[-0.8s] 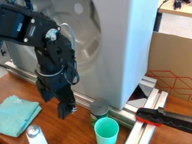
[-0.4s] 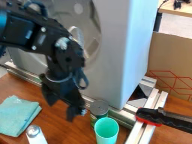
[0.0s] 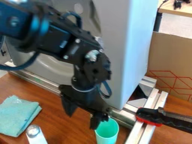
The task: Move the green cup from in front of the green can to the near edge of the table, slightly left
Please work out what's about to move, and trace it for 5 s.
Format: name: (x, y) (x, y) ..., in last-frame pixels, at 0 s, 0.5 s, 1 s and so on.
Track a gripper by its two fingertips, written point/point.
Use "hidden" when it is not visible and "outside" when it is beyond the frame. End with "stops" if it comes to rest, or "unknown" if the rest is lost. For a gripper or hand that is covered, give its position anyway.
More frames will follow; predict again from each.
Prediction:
green cup: (107, 134) (107, 134) (107, 135) (111, 137) (107, 137) hidden hidden (86, 143) (78, 143) stops
black robot gripper: (70, 116)/(93, 129) (78, 123)/(99, 134) (86, 130)/(106, 138) (95, 136)/(106, 140) (93, 131)/(99, 134) outside outside outside outside (69, 131)/(69, 143) (73, 112)/(76, 126)

